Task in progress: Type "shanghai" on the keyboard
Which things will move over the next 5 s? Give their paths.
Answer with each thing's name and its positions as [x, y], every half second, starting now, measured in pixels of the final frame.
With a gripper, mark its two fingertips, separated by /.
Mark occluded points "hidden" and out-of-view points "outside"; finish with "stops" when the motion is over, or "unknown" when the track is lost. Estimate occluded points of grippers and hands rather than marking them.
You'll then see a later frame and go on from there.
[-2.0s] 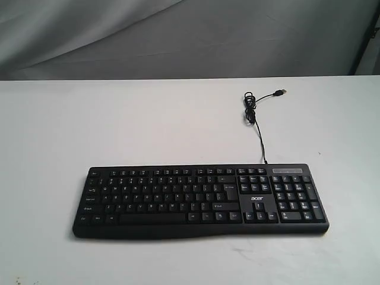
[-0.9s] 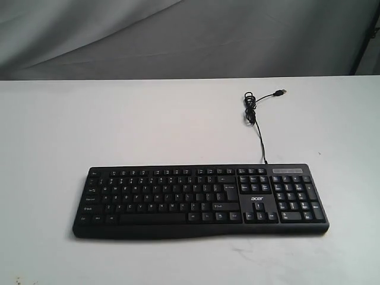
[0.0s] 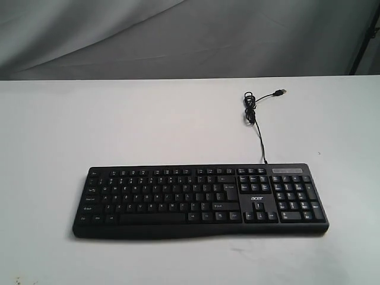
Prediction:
robot's right gripper: outside [206, 62]/[206, 62] [112, 169]/[112, 169] [111, 189]/[111, 189] [111, 197]/[111, 197] [111, 185]/[111, 185] [160, 169]/[160, 169] [154, 191]/[154, 191] [155, 198]/[155, 198] [154, 194]/[154, 194] [144, 181]/[144, 181]

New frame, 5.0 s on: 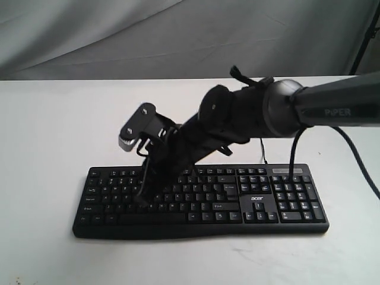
robot's right gripper: [144, 181]/[144, 181] [100, 188]/[100, 188] [102, 193]/[102, 193] [101, 199]/[101, 199] [104, 180]/[104, 180] [156, 194]/[156, 194] [157, 206]/[157, 206] [155, 204]/[155, 204] [143, 189]/[143, 189] [144, 194]/[144, 194] [145, 195]/[145, 195]

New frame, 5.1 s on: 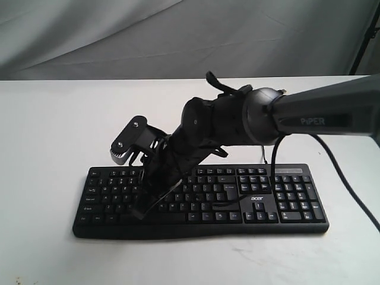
robot's right gripper: [143, 191]/[143, 191] [153, 190]/[153, 190] [153, 193]/[153, 193] [154, 197]/[154, 197] [105, 183]/[105, 183] [100, 194]/[100, 194] [102, 198]/[102, 198] [114, 171]/[114, 171] [165, 183]/[165, 183] [173, 182]/[173, 182] [173, 185]/[173, 185]

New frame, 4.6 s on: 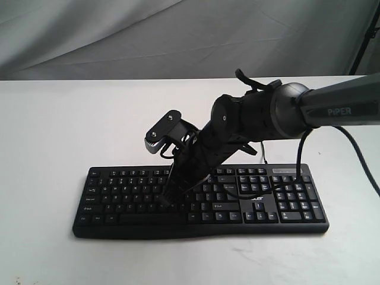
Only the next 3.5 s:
robot's right gripper: [173, 185]/[173, 185] [173, 185]/[173, 185] [172, 190]/[172, 190] [184, 143]/[184, 143] [303, 28]/[303, 28] outside stops

